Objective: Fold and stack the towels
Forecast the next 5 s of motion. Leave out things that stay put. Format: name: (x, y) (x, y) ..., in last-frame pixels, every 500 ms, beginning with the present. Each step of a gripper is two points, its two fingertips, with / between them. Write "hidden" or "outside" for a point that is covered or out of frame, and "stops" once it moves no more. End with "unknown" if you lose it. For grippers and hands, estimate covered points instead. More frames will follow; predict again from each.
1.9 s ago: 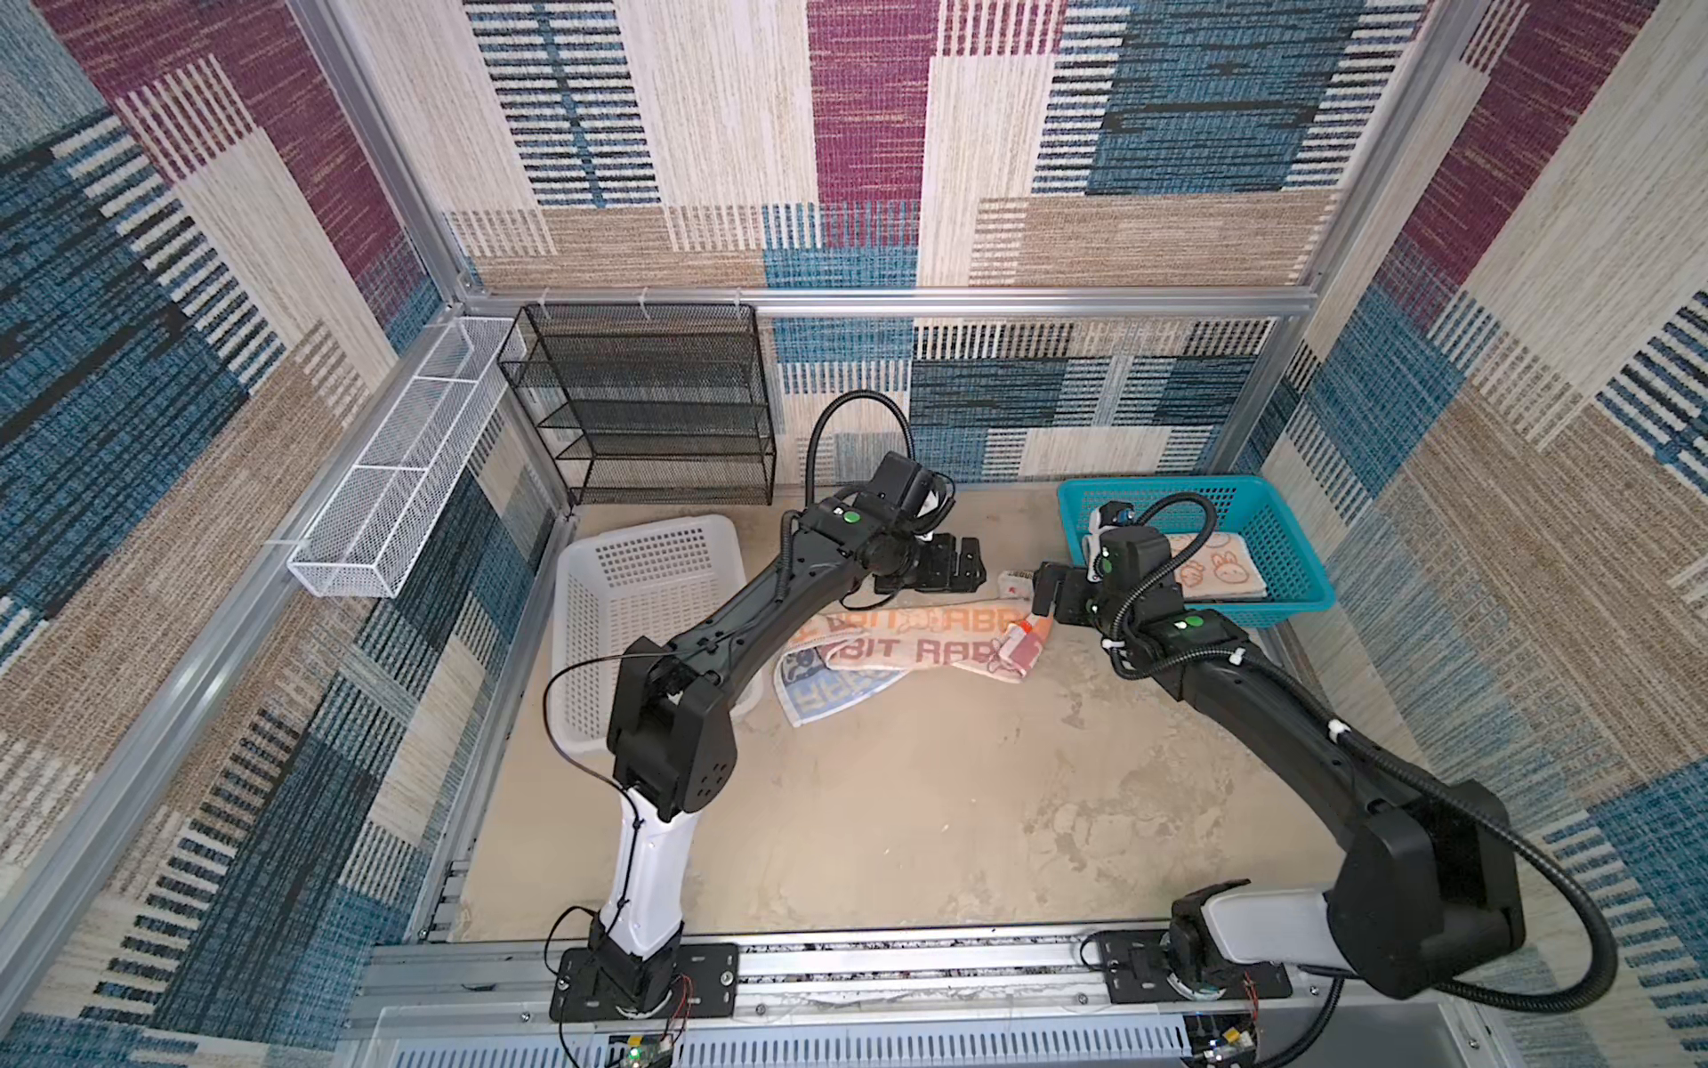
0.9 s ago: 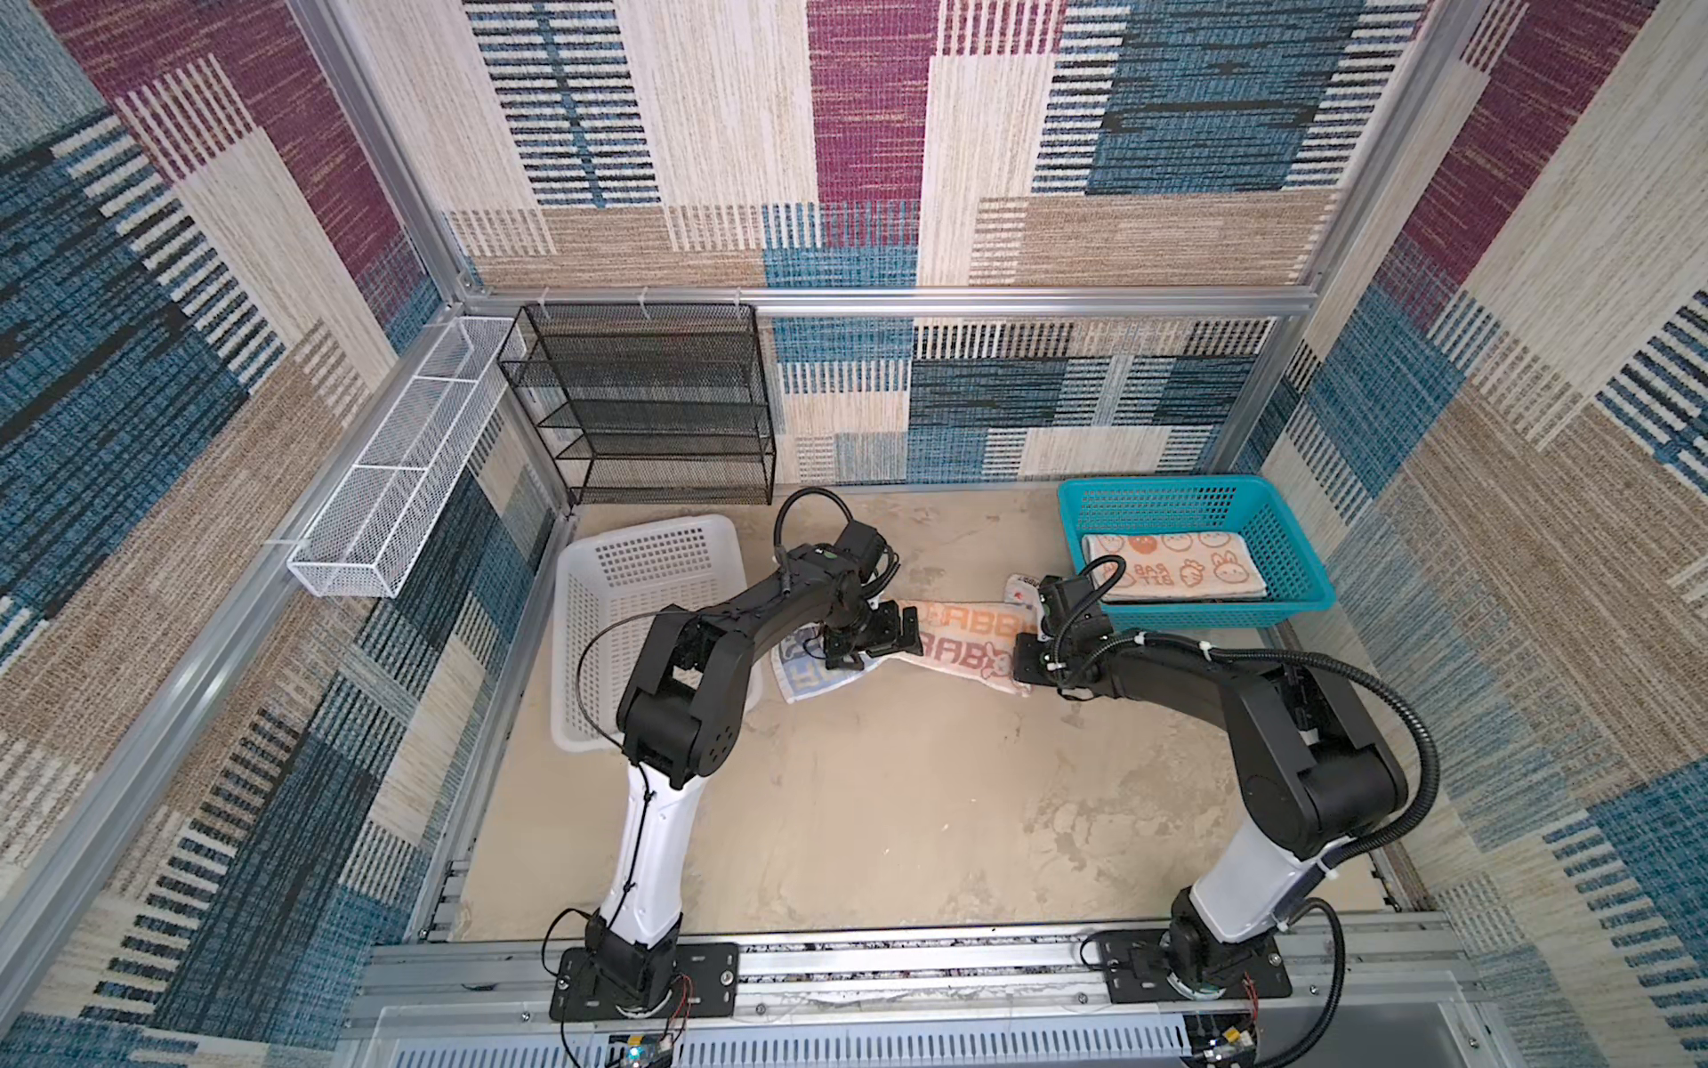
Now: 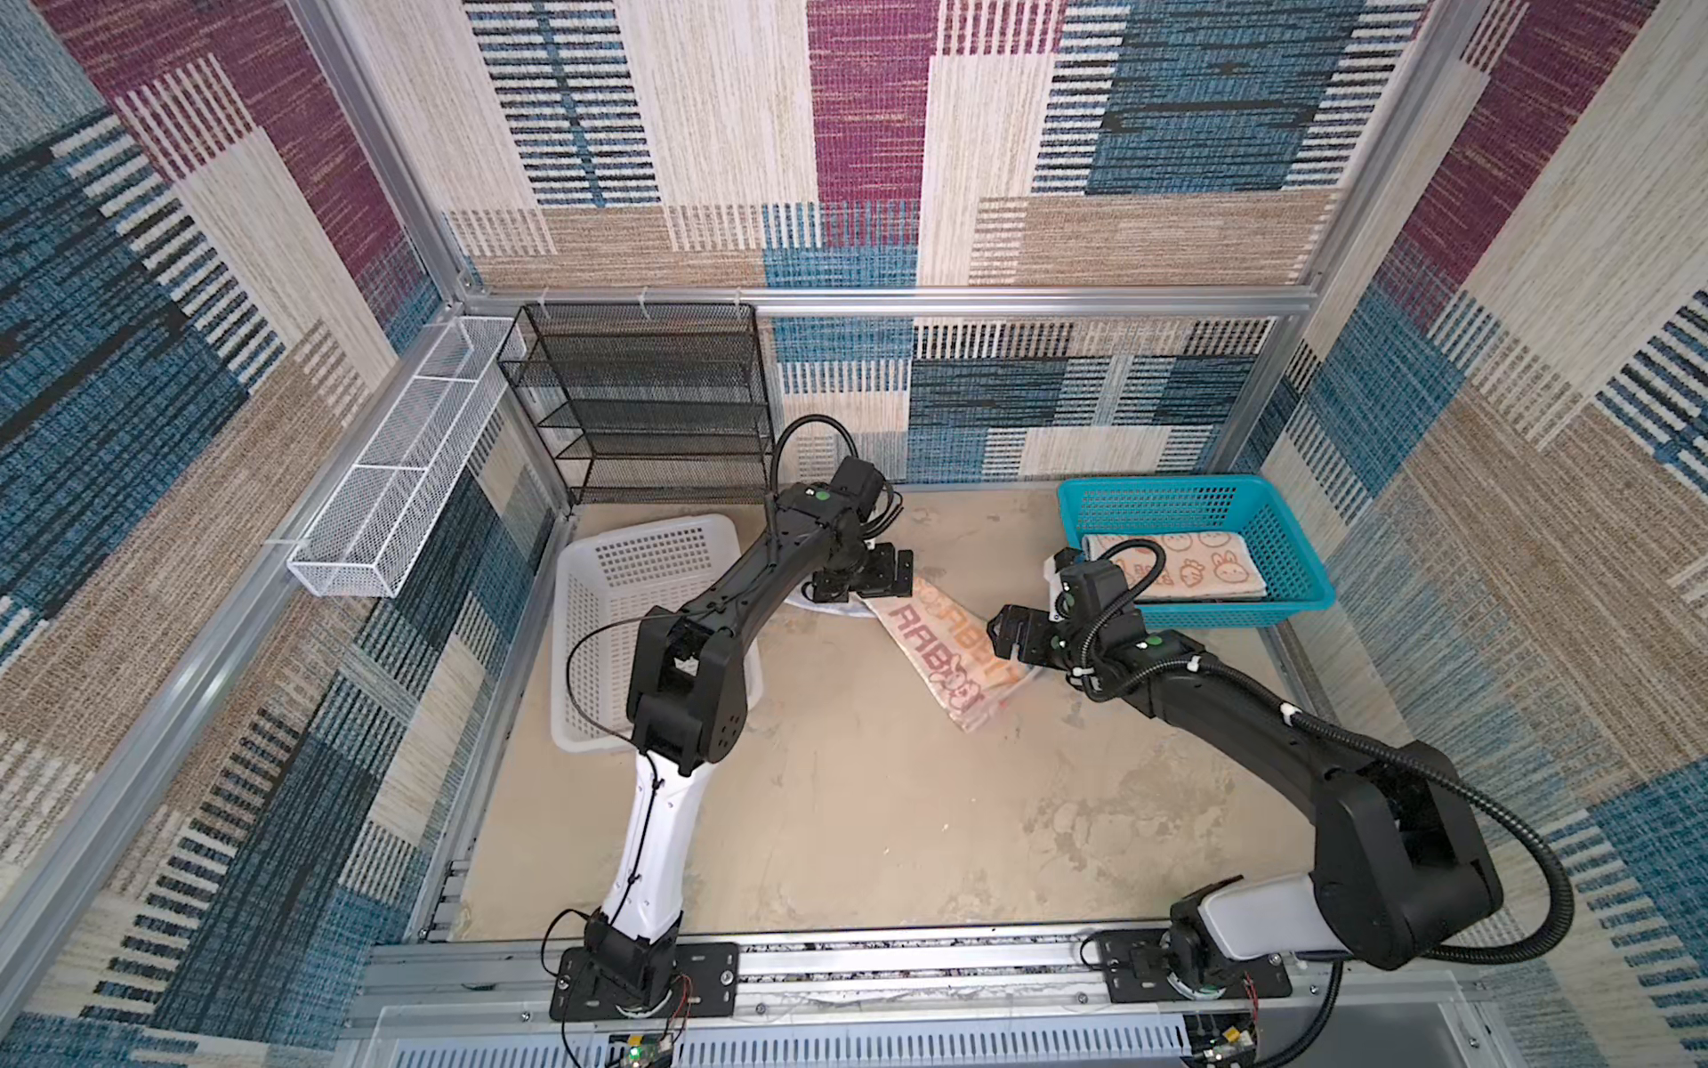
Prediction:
striped RABBIT towel: (931, 641) (937, 635) (918, 634) (899, 633) (892, 632) (894, 630) (891, 620) (887, 612) stops
robot's left gripper: (852, 598)/(912, 593) (890, 670)/(950, 666) (877, 646)/(933, 634) (866, 588)/(919, 575) (841, 602)/(900, 593) (837, 642)/(899, 636) (848, 739)/(906, 716) (875, 746)/(915, 698) (889, 743)/(919, 707) (903, 720)/(915, 706) (880, 702)/(900, 685)
robot's right gripper: (987, 628)/(1046, 639) (1019, 641)/(1066, 651) (1030, 671)/(1035, 672) (948, 676)/(964, 680) (977, 643)/(1017, 652) (963, 652)/(992, 660) (973, 654)/(976, 654) (971, 644)/(974, 644) stops

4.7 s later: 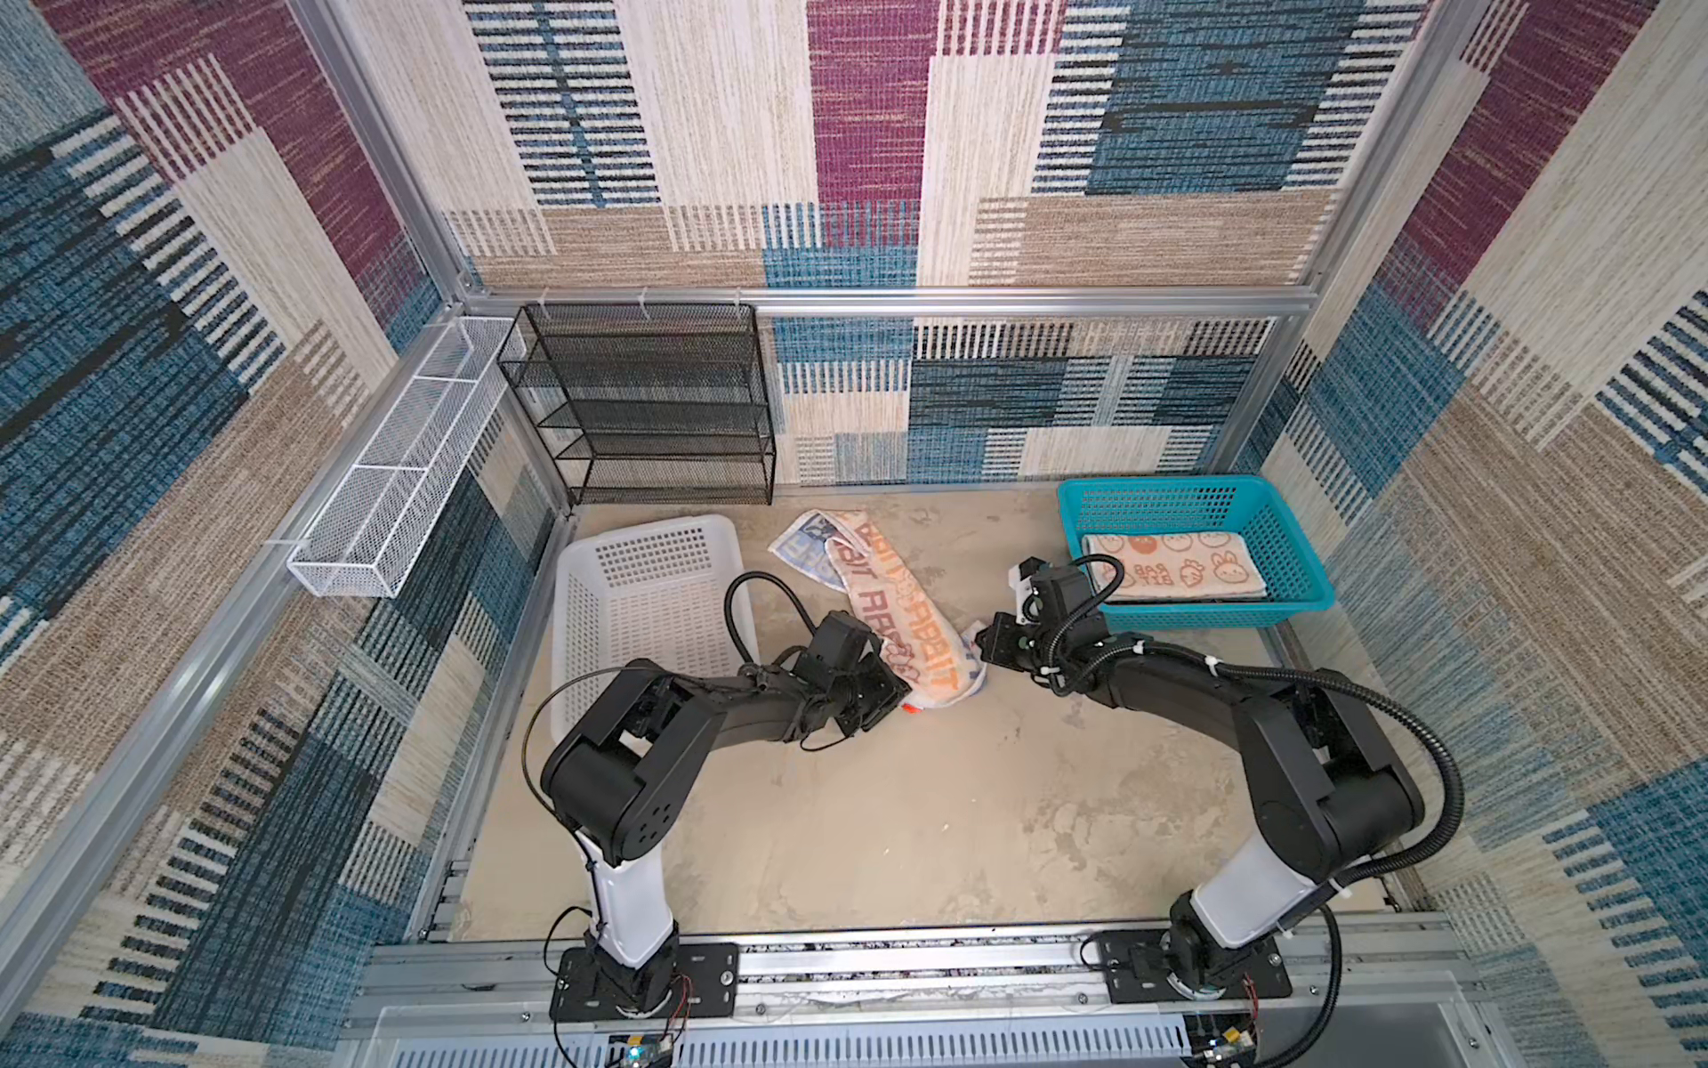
striped RABBIT towel: (886, 603) (885, 601) (883, 601) (883, 603) (876, 603) (908, 550) (921, 590) (918, 635) (907, 632) (904, 641) (901, 660)
robot's left gripper: (888, 710)/(905, 694) (878, 702)/(898, 686) (876, 700)/(898, 682) (875, 699)/(888, 689) (868, 704)/(870, 703) (848, 531)/(851, 529) (826, 465)/(829, 464) (839, 500)/(843, 498) (841, 481)/(844, 480) (834, 542)/(836, 541) (832, 639)/(835, 638)
robot's right gripper: (976, 639)/(978, 639) (974, 639)/(976, 640) (972, 639)/(974, 640) (971, 642)/(973, 642) (973, 634)/(975, 634) (1008, 499)/(1011, 500) (1034, 468)/(1037, 467) (1052, 497)/(1055, 496) (996, 477)/(999, 477) (967, 537)/(970, 537) (968, 641)/(972, 642)

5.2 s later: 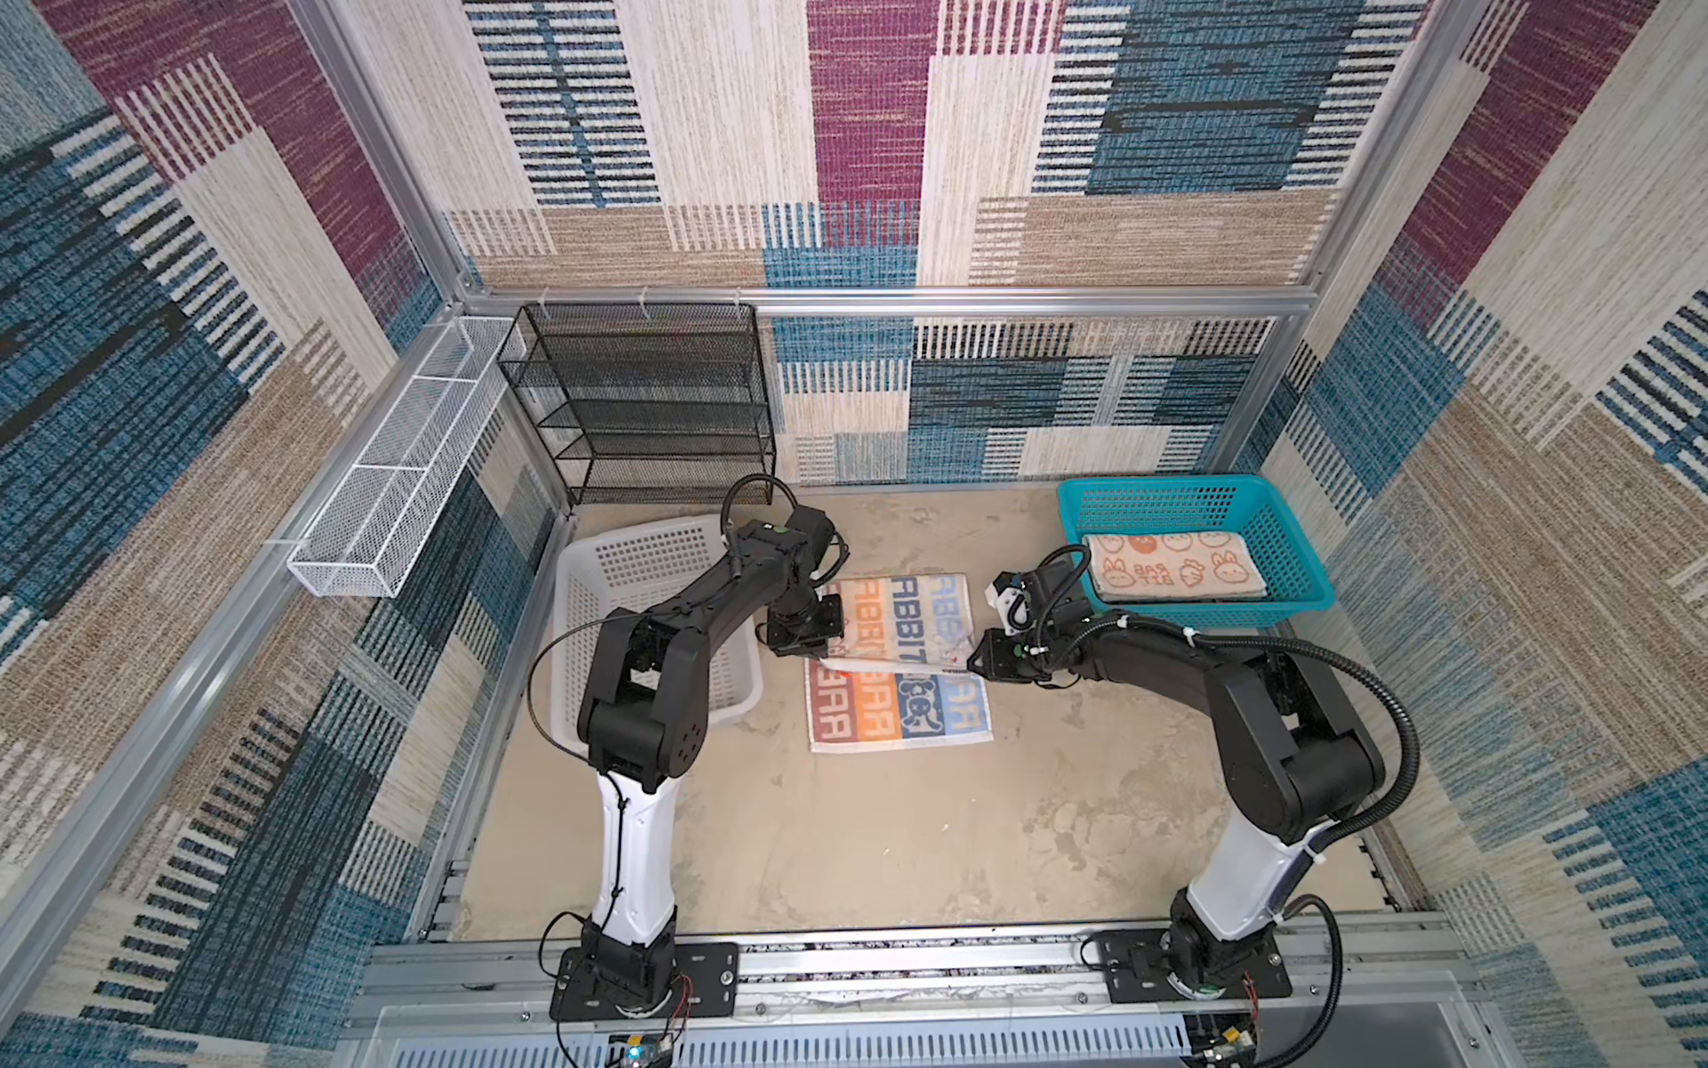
robot's left gripper: (822, 656)/(825, 655) (820, 665)/(823, 665) (821, 669)/(823, 669) (820, 674)/(823, 673) (854, 660)/(857, 660) (858, 636)/(861, 636) (851, 701)/(854, 701) (849, 691)/(851, 691) (850, 683)/(853, 684) (846, 711)/(849, 711) (836, 711)/(860, 713)
robot's right gripper: (970, 664)/(981, 665) (968, 666)/(992, 668) (956, 675)/(971, 677) (960, 682)/(964, 682) (988, 658)/(990, 659) (1006, 631)/(1008, 631) (1003, 717)/(1005, 717) (995, 693)/(998, 693) (1004, 698)/(1007, 699) (999, 713)/(1002, 713) (998, 710)/(1000, 711)

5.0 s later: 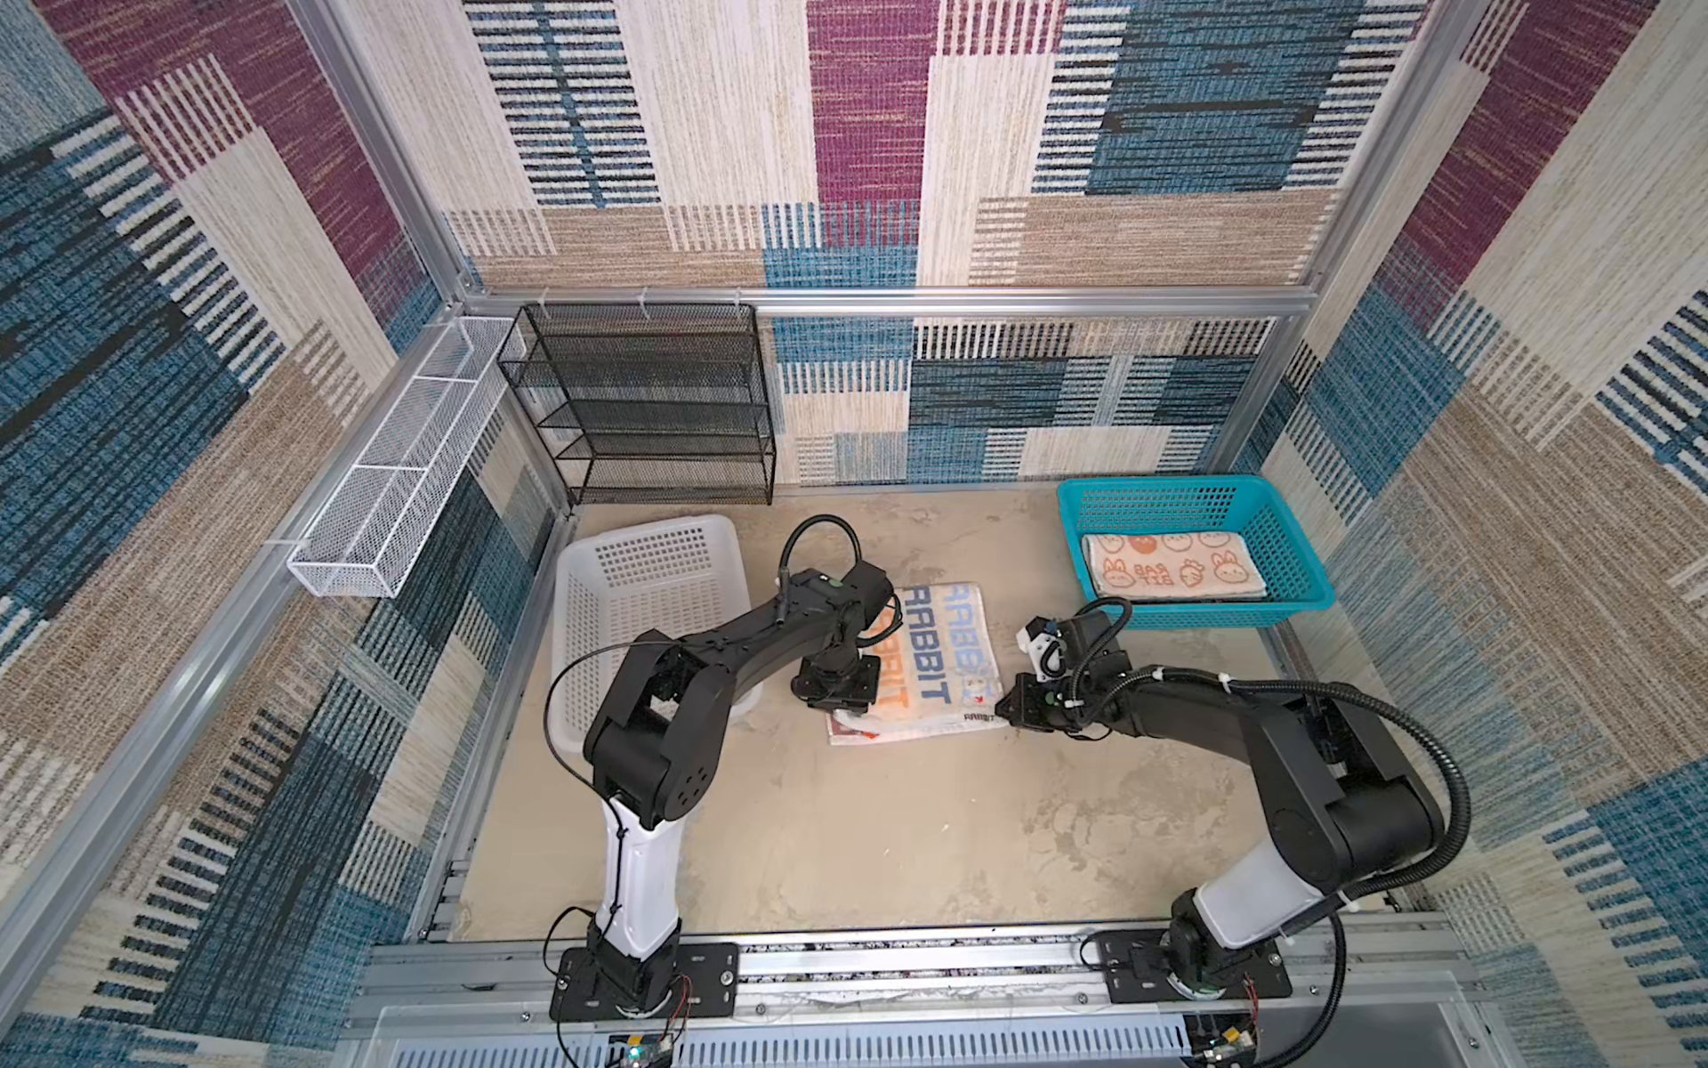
robot's left gripper: (836, 711)/(860, 713) (830, 697)/(879, 698) (851, 691)/(904, 684) (849, 714)/(907, 700) (849, 722)/(907, 707) (856, 643)/(917, 629) (867, 604)/(915, 576) (856, 620)/(900, 588) (840, 609)/(891, 585) (831, 583)/(886, 567) (821, 581)/(882, 578)
robot's right gripper: (998, 710)/(1000, 711) (1002, 707)/(1004, 708) (996, 699)/(1021, 704) (944, 656)/(990, 665) (949, 683)/(992, 693) (958, 605)/(1001, 618) (930, 574)/(965, 595) (945, 579)/(976, 603) (954, 576)/(987, 596) (967, 555)/(1007, 571) (992, 589)/(1025, 597)

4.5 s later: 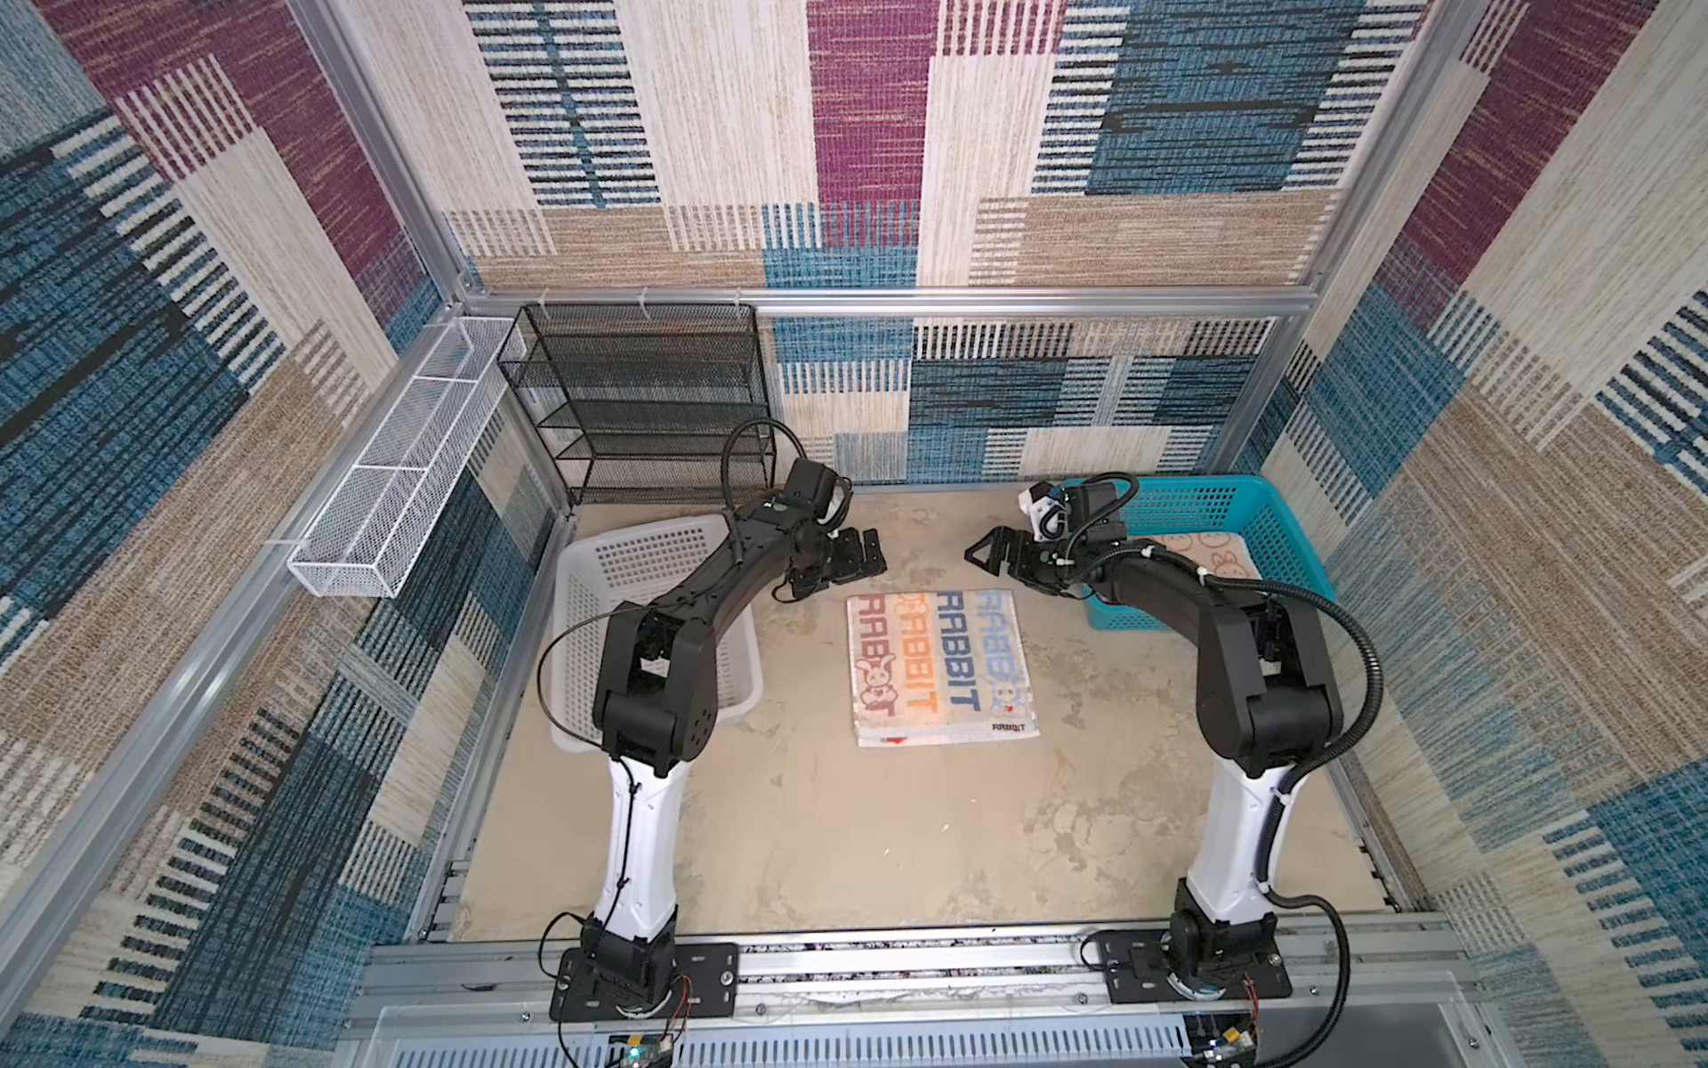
robot's left gripper: (831, 583)/(886, 567) (821, 581)/(882, 578) (814, 580)/(875, 579) (813, 586)/(874, 585) (833, 600)/(879, 595) (833, 608)/(863, 604) (839, 608)/(852, 607) (842, 607)/(853, 606) (847, 605)/(848, 605) (841, 586)/(842, 586) (834, 601)/(835, 602)
robot's right gripper: (967, 555)/(1007, 571) (992, 589)/(1025, 597) (995, 590)/(1013, 592) (1001, 594)/(1008, 595) (995, 589)/(997, 589) (994, 586)/(995, 586) (994, 585)/(996, 585) (994, 585)/(996, 586) (996, 589)/(998, 589) (1002, 583)/(1003, 583) (1008, 603)/(1009, 604)

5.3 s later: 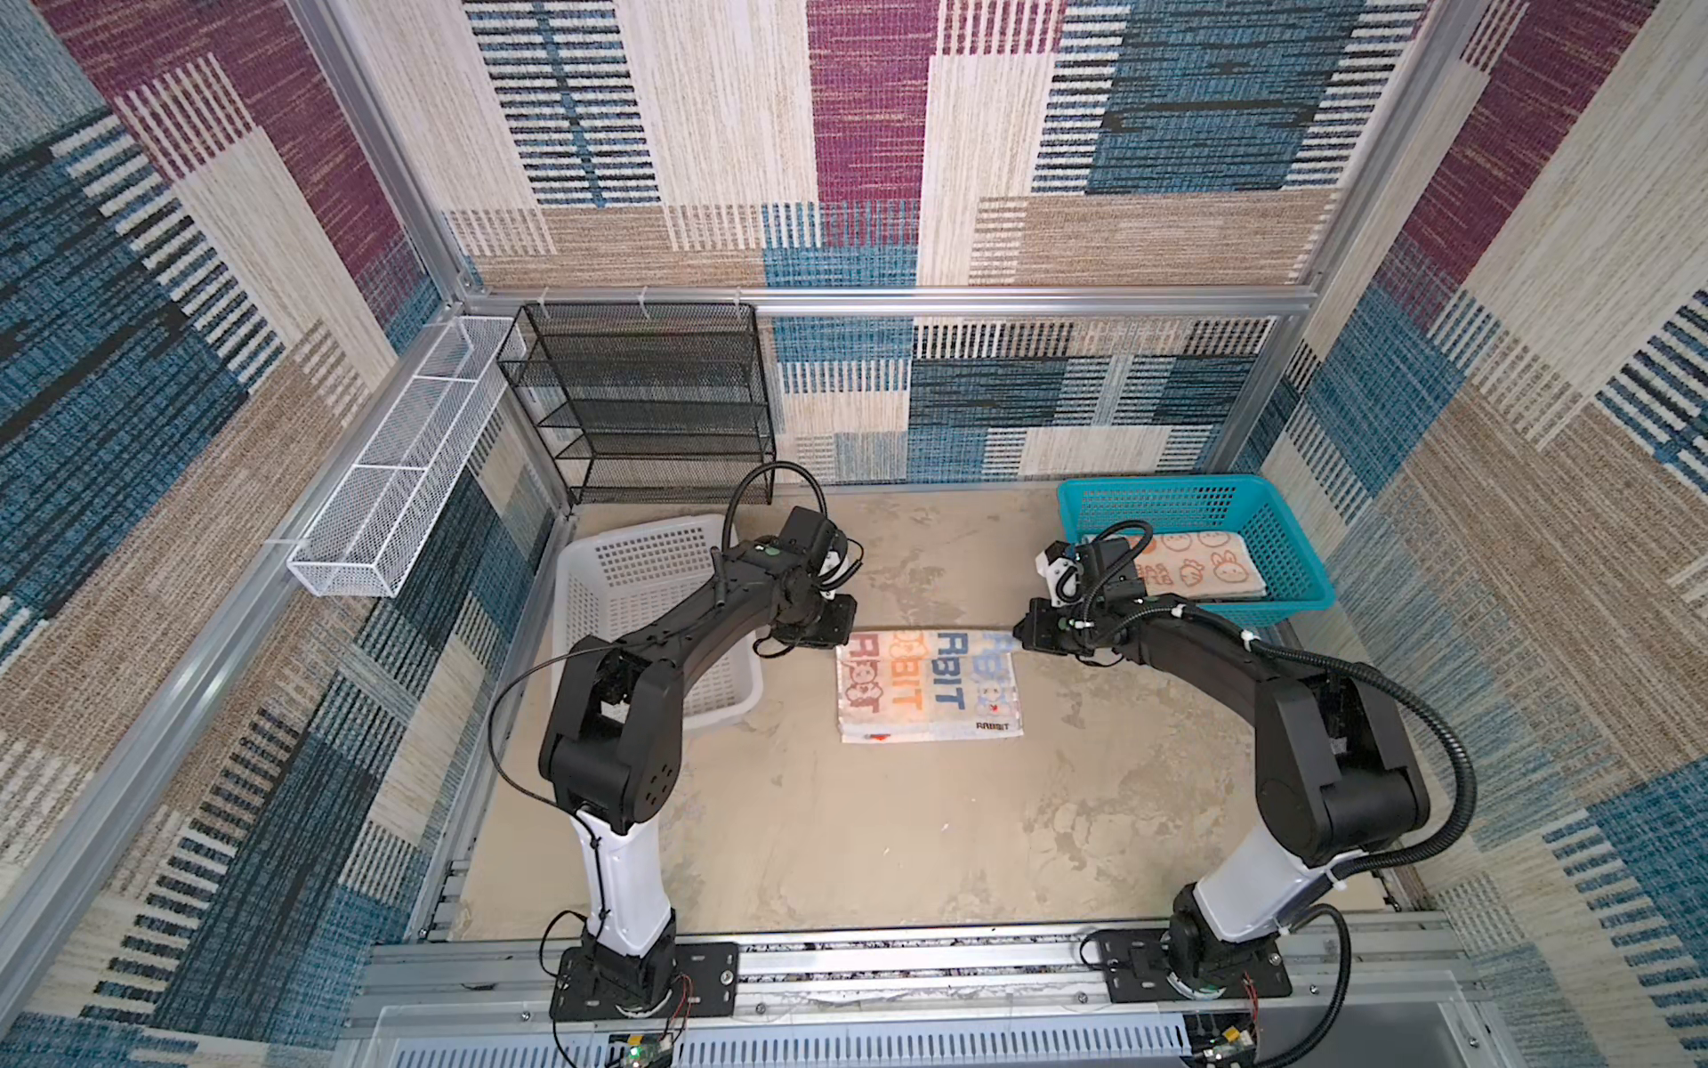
robot's left gripper: (839, 639)/(840, 639) (840, 716)/(842, 716) (841, 662)/(842, 662) (833, 669)/(835, 669) (841, 693)/(843, 693) (825, 680)/(863, 681) (855, 688)/(899, 672) (851, 716)/(896, 699) (854, 631)/(904, 609) (862, 652)/(906, 625) (849, 617)/(900, 599)
robot's right gripper: (1014, 632)/(1016, 632) (1014, 706)/(1015, 707) (1003, 669)/(1005, 669) (1009, 670)/(1011, 671) (1003, 694)/(1005, 694) (987, 662)/(1020, 669) (953, 676)/(994, 694) (955, 677)/(994, 692) (940, 602)/(979, 618) (942, 610)/(977, 629) (966, 605)/(1011, 616)

